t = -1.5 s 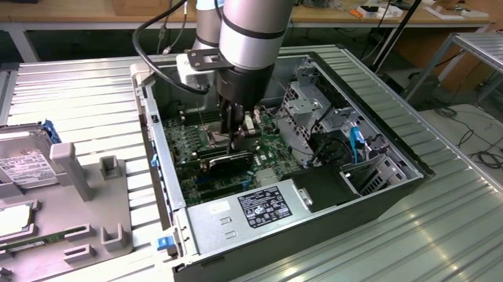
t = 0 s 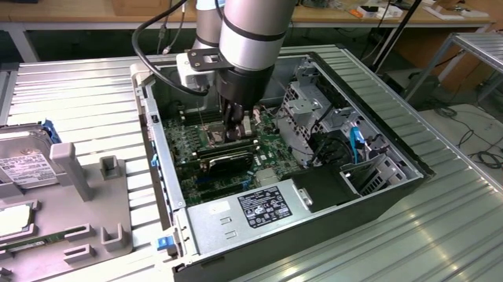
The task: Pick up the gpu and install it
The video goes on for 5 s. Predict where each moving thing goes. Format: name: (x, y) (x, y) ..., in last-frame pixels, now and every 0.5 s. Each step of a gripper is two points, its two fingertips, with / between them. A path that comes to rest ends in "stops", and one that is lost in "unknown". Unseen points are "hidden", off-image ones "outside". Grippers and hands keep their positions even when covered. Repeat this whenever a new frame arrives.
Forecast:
gripper: (228, 139)/(228, 139) (227, 138)/(228, 138) (227, 137)/(227, 137) (227, 136)/(227, 136) (226, 135)/(226, 135) (226, 134)/(226, 134) (225, 132)/(225, 132) (225, 131)/(225, 131) (225, 130)/(225, 130) (224, 130)/(224, 130) (219, 131)/(219, 131)

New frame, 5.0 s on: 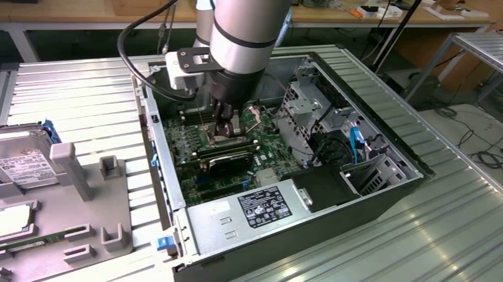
gripper: (219, 131)/(219, 131) (215, 132)/(215, 132) (213, 132)/(213, 132) (207, 133)/(207, 133) (201, 134)/(201, 135) (189, 137)/(189, 137) (189, 143)/(189, 143) (187, 146)/(188, 146) (186, 148)/(186, 149) (186, 151)/(186, 152) (184, 154)/(184, 154)

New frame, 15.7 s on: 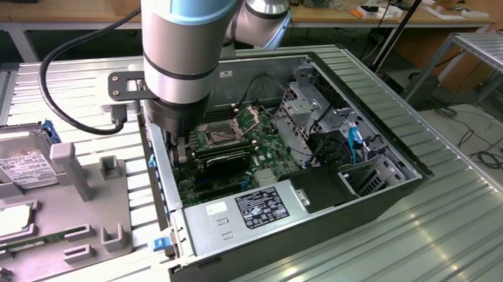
gripper: (172, 153)/(172, 153) (170, 150)/(170, 151) (184, 144)/(185, 145) (193, 143)/(193, 143) (199, 143)/(199, 143) (208, 144)/(208, 144) (215, 145)/(215, 145) (218, 149)/(218, 149) (219, 152)/(219, 152) (220, 154)/(220, 154) (222, 159)/(222, 160)

